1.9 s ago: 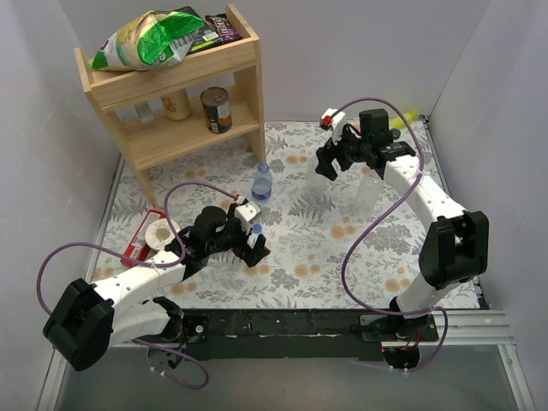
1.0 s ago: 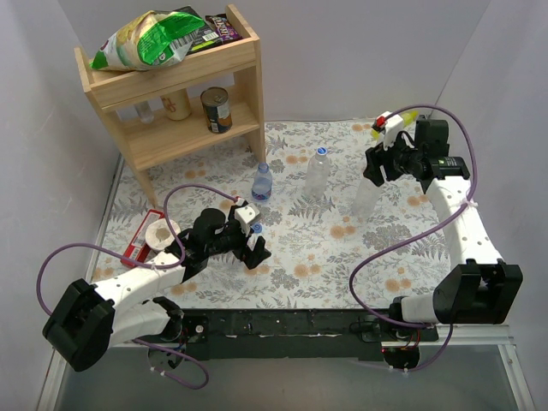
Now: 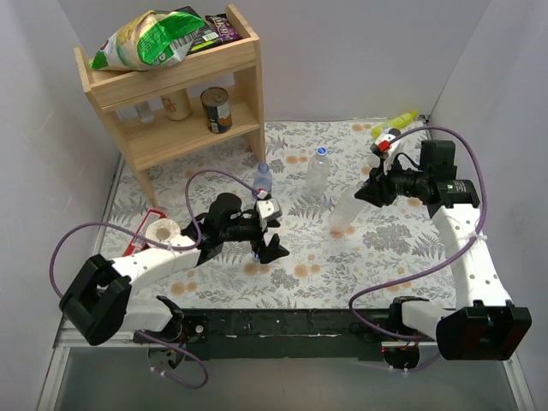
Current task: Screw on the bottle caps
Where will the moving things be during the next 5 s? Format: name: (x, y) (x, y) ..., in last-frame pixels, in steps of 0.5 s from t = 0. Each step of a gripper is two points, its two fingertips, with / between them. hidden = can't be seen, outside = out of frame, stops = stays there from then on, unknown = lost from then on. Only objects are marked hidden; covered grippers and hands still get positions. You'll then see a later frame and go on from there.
clear plastic bottle: (347, 208) (327, 221) (318, 223) (276, 197) (219, 162) (199, 158) (185, 158) (186, 159) (189, 164) (215, 187) (254, 222)
blue and white bottle cap: (258, 255) (258, 255) (258, 255) (258, 255) (258, 255) hidden hidden hidden hidden hidden (281, 199)
robot's left gripper: (280, 226)/(290, 253) (307, 231)/(313, 258) (312, 226)/(319, 250) (302, 228)/(305, 237) (226, 173)/(234, 180) (202, 171)/(212, 176) (200, 176)/(209, 180) (201, 178)/(211, 182) (202, 180)/(212, 184) (227, 205)/(234, 212) (256, 234)/(258, 245)
robot's right gripper: (355, 193)/(360, 187) (331, 206)/(334, 198) (324, 207)/(326, 200) (323, 206)/(330, 182) (282, 233)/(278, 212) (268, 260)/(260, 244) (261, 263)/(254, 250) (260, 261)/(255, 251) (259, 261)/(254, 253) (274, 233)/(271, 224) (278, 209)/(275, 197)

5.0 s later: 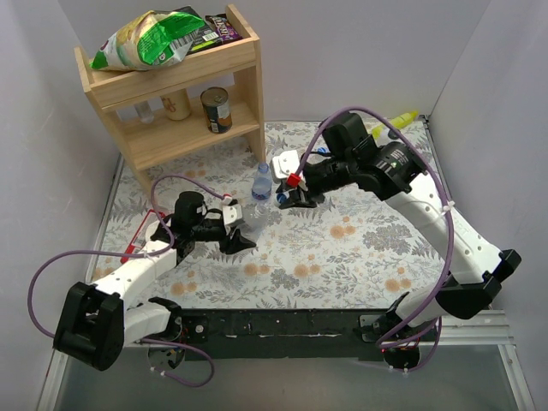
clear plastic bottle: (253, 222) (260, 227) (262, 229) (258, 223) (257, 221) (257, 221) (256, 223) (264, 237) stops
blue and white bottle cap: (282, 198) (277, 210) (275, 214) hidden hidden hidden (268, 208) (275, 218) (280, 221) (280, 223) (277, 224)
robot's left gripper: (255, 233)/(257, 244) (263, 240)/(264, 251) (262, 236)/(264, 247) (256, 229)/(260, 240) (252, 228)/(257, 238) (252, 230)/(258, 240) (256, 227)/(261, 237) (264, 252)/(266, 262) stops
robot's right gripper: (278, 206)/(276, 194) (276, 223)/(272, 212) (275, 224)/(271, 213) (269, 216)/(267, 206) (270, 217)/(268, 207) (269, 217)/(269, 207) (276, 229)/(275, 211) (289, 230)/(283, 199) (281, 236)/(271, 212) (281, 235)/(274, 217) (279, 232)/(275, 222)

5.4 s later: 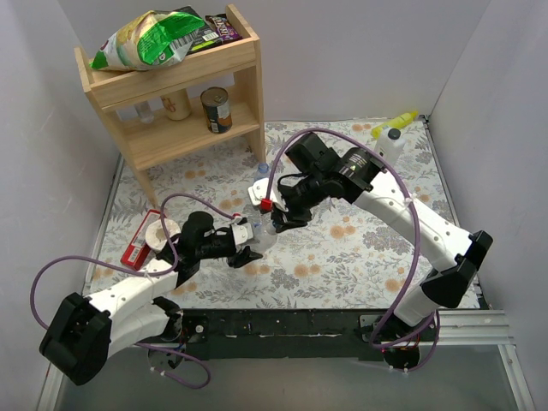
clear plastic bottle: (263, 235) (259, 224) (262, 229) (265, 231) (266, 228) (267, 226) (266, 223) (266, 228) (266, 226) stops
blue and white bottle cap: (274, 225) hidden hidden (274, 212) (275, 206) (275, 202) (274, 201) (275, 208) (276, 204) (277, 199) (277, 199)
robot's left gripper: (260, 242)/(263, 254) (254, 234)/(259, 244) (249, 228)/(256, 238) (265, 243)/(269, 253) (271, 243)/(273, 254) (272, 241)/(275, 252) (271, 238)/(274, 248) (268, 240)/(271, 251) (270, 237)/(272, 248) stops
robot's right gripper: (276, 232)/(272, 222) (271, 221)/(272, 212) (266, 223)/(272, 202) (294, 241)/(291, 205) (272, 232)/(267, 197) (275, 233)/(268, 199) (287, 233)/(282, 204) (281, 211)/(281, 178) (276, 225)/(270, 193) stops

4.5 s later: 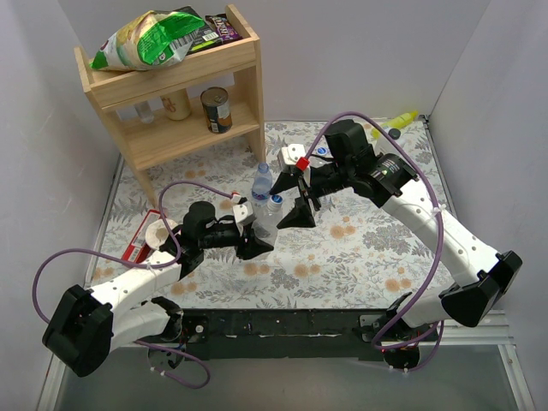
blue and white bottle cap: (277, 199) (277, 199) (270, 189) (272, 193) (279, 201) (281, 198) (280, 196) (277, 197) (280, 196) (280, 191) (282, 198)
robot's right gripper: (276, 226)/(269, 195) (274, 225)/(269, 195) (276, 221)/(272, 191) (291, 216)/(291, 188) (280, 224)/(273, 193) (277, 224)/(270, 193) (277, 225)/(273, 198) (295, 222)/(295, 193) (280, 218)/(276, 189) (282, 219)/(278, 190) (294, 220)/(293, 193)

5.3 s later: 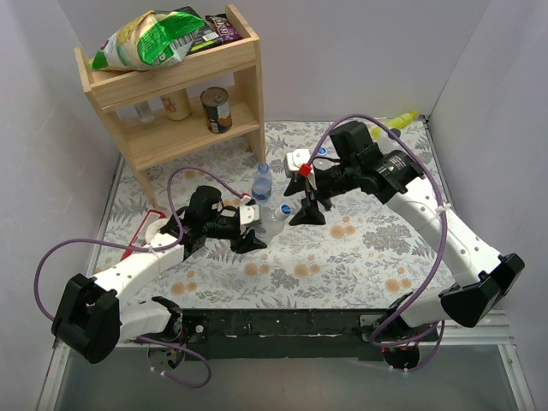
clear plastic bottle: (270, 225) (270, 224) (268, 213) (270, 222) (274, 229) (275, 224) (274, 209) (275, 210) (277, 215) (278, 213) (294, 212)
blue and white bottle cap: (285, 210) (286, 208) hidden (285, 214) (285, 209) (286, 200) (285, 182) (287, 183) (290, 189) (290, 186) (295, 183)
robot's left gripper: (266, 233)/(267, 245) (267, 233)/(268, 244) (261, 217)/(268, 227) (269, 232)/(272, 244) (273, 242)/(275, 254) (275, 238)/(278, 250) (277, 222)/(285, 231) (273, 232)/(277, 244) (277, 229)/(280, 240) (277, 227)/(281, 238) (274, 216)/(289, 242)
robot's right gripper: (289, 222)/(284, 196) (281, 217)/(279, 205) (281, 197)/(284, 190) (285, 216)/(283, 193) (279, 221)/(275, 204) (277, 217)/(275, 206) (273, 183)/(279, 172) (281, 196)/(281, 172) (280, 199)/(279, 179) (279, 194)/(280, 185) (292, 188)/(294, 179)

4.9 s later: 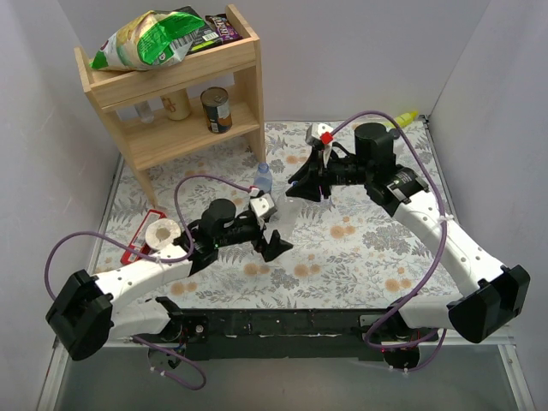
clear plastic bottle: (286, 214) (325, 206) (328, 212) stops
blue and white bottle cap: (295, 183) hidden hidden hidden hidden hidden (332, 187) hidden hidden hidden hidden
small blue-tinted bottle: (262, 183) (262, 183) (262, 183) (262, 183) (262, 183) (262, 183) (262, 183) (262, 183) (242, 178) (216, 170) hidden
robot's left gripper: (279, 218)/(293, 244) (264, 225)/(279, 250) (262, 229)/(277, 254) (262, 229)/(277, 254) (263, 229)/(277, 254) (262, 230)/(277, 255) (240, 218)/(260, 238) (220, 205)/(243, 221) (225, 207)/(246, 225) (226, 210)/(246, 228) (208, 179)/(235, 193)
robot's right gripper: (286, 190)/(288, 181) (315, 191)/(319, 181) (320, 193)/(323, 185) (321, 193)/(325, 185) (321, 194)/(327, 183) (321, 194)/(328, 182) (301, 175)/(309, 158) (258, 183)/(268, 166) (257, 175)/(264, 166) (260, 173)/(260, 173) (256, 173)/(260, 167)

